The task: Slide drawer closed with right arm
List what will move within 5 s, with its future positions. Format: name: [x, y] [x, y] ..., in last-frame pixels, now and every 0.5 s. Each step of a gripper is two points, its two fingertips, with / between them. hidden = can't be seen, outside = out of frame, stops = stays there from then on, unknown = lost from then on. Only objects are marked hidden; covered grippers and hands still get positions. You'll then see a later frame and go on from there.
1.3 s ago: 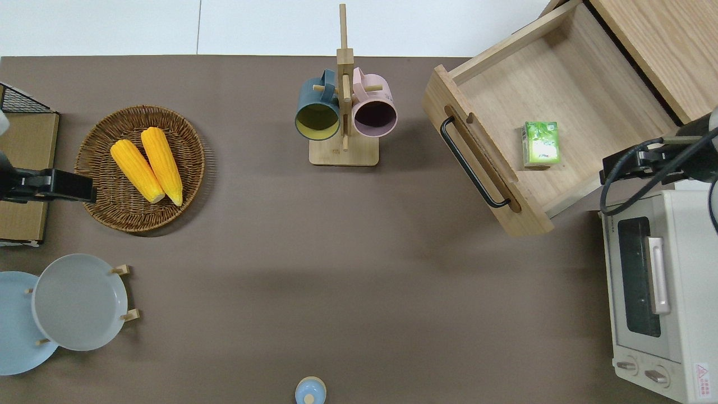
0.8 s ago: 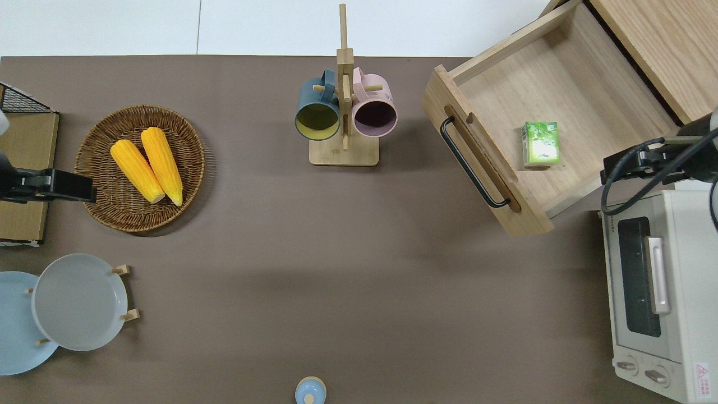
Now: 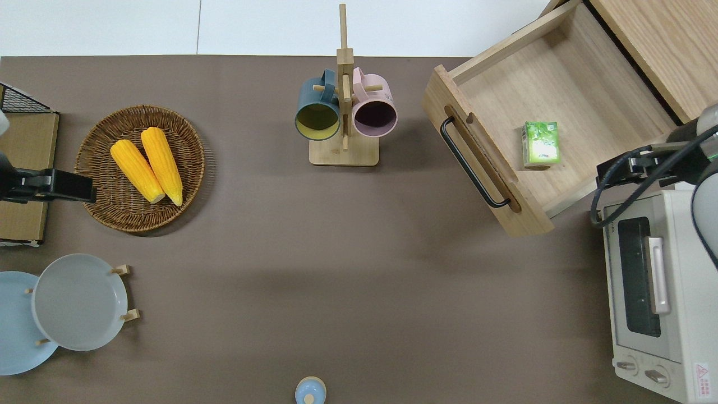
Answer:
wooden drawer with black handle: [552, 118] [552, 118] [552, 118] [552, 118] [552, 118] [552, 118] [552, 118] [552, 118] [557, 114] [563, 110] [569, 107]
robot's right gripper: [658, 181]/[598, 186] [658, 184]/[609, 187] [628, 188]/[627, 188] [617, 190]/[617, 190] [562, 199]/[562, 199] [494, 212]/[494, 212] [449, 202]/[448, 202] [435, 199]/[434, 199] [437, 191]/[437, 191] [450, 176]/[450, 176] [467, 161]/[467, 161]

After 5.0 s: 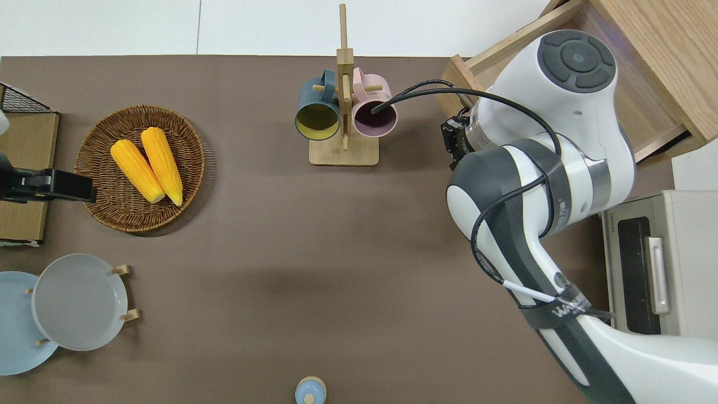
wooden drawer with black handle: [569, 107] [591, 93] [618, 77] [647, 60] [668, 47] [674, 43] stops
robot's right gripper: [467, 161]/[467, 161] [489, 150]/[489, 150] [518, 144]/[518, 143] [541, 140]/[541, 140] [580, 137]/[579, 137] [580, 138]/[579, 137] [568, 137]/[568, 137] [529, 155]/[529, 155] [569, 176]/[569, 176] [590, 192]/[589, 192] [589, 193]/[587, 194]

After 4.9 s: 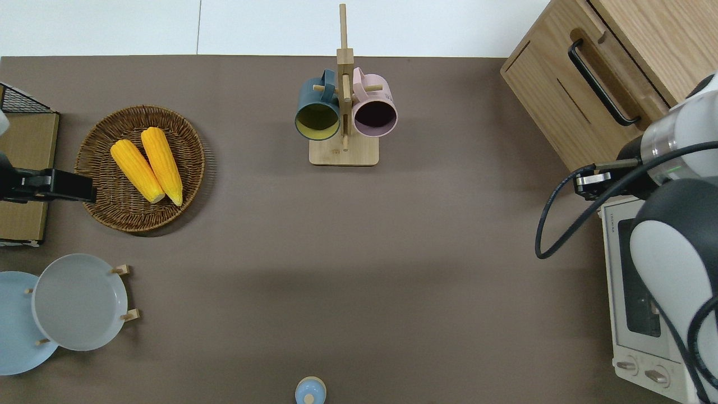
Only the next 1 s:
robot's right gripper: [588, 194]/[588, 194] [605, 191]/[573, 193] [630, 186]/[572, 188]

